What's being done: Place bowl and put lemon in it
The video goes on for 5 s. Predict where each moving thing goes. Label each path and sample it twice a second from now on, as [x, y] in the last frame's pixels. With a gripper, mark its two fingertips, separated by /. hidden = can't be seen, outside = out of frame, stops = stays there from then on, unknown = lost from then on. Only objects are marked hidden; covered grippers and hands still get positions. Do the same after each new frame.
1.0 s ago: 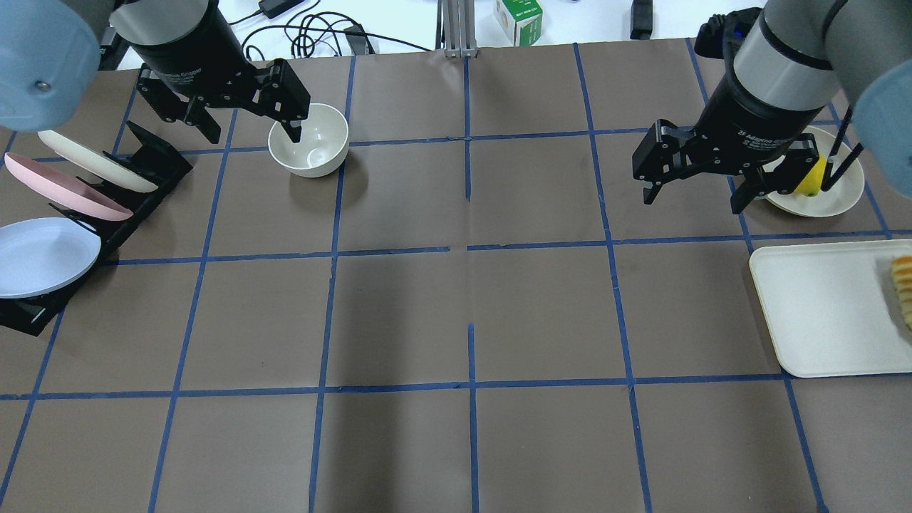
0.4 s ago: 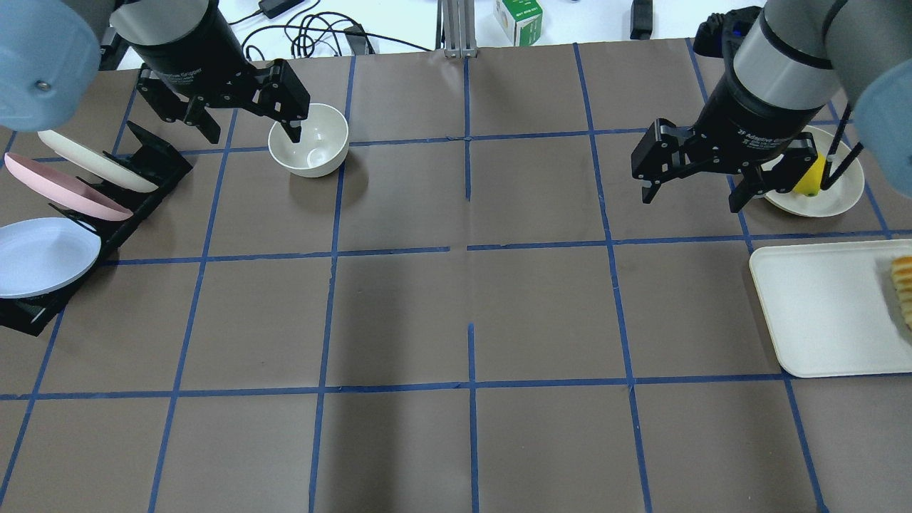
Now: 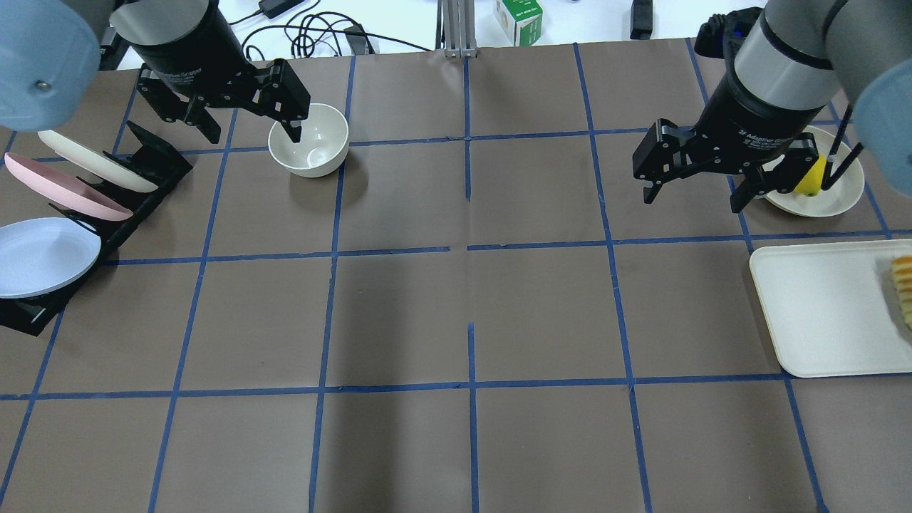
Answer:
yellow lemon: [805, 172] [805, 172] [805, 172] [805, 172] [805, 172] [805, 172] [805, 172] [805, 172] [810, 175] [825, 168] [811, 150]
robot's left gripper: [222, 137]/[295, 136] [222, 137]/[295, 135] [222, 137]/[295, 135] [222, 137]/[295, 135] [231, 142]/[301, 140] [252, 148]/[311, 148] [245, 148]/[296, 143] [240, 149]/[286, 143] [252, 155]/[293, 149] [274, 152]/[284, 151] [279, 148]/[279, 148]
robot's right gripper: [651, 201]/[731, 210] [699, 209]/[778, 219] [762, 193]/[836, 200] [791, 178]/[858, 182] [805, 172]/[866, 174] [799, 168]/[855, 172] [791, 168]/[844, 171] [787, 168]/[839, 171] [790, 173]/[828, 176] [807, 163]/[848, 169] [797, 144]/[843, 151]

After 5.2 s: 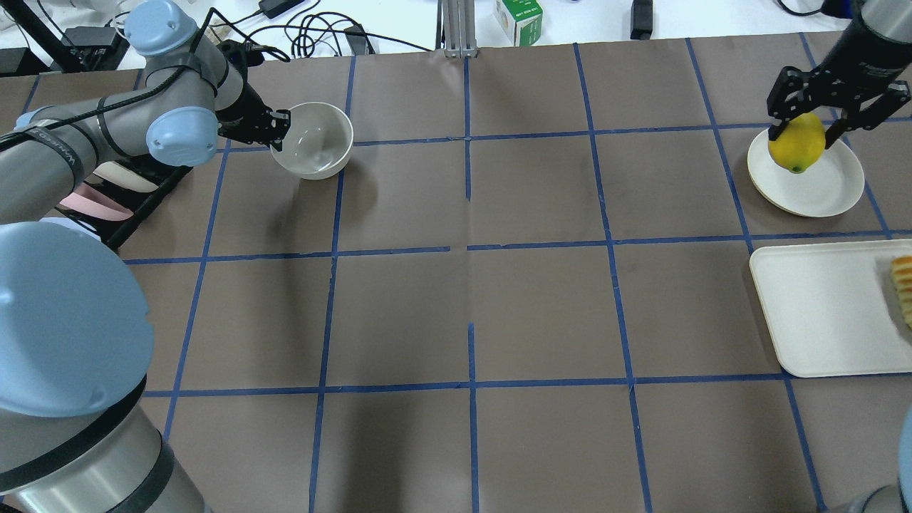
white bowl: [312, 140] [336, 140] [408, 165] [437, 186] [454, 206] [471, 225] stops
yellow lemon: [797, 143] [728, 131] [698, 132] [658, 139] [613, 148] [567, 156] [528, 174] [491, 195] [471, 217] [471, 225] [473, 231]
robot's left gripper: [278, 146]/[278, 146] [297, 145]/[297, 145] [378, 179]/[378, 179] [433, 232]/[433, 232] [429, 243]/[436, 241] [385, 218]/[436, 204] [301, 185]/[368, 182] [238, 186]/[313, 185] [229, 182]/[304, 180] stops
robot's right gripper: [770, 137]/[818, 144] [697, 127]/[745, 132] [669, 129]/[717, 135] [661, 131]/[709, 136] [615, 135]/[662, 143] [551, 149]/[594, 158] [502, 172]/[544, 180] [472, 193]/[512, 198] [453, 216]/[491, 221] [453, 219]/[493, 224] [455, 205]/[509, 210]

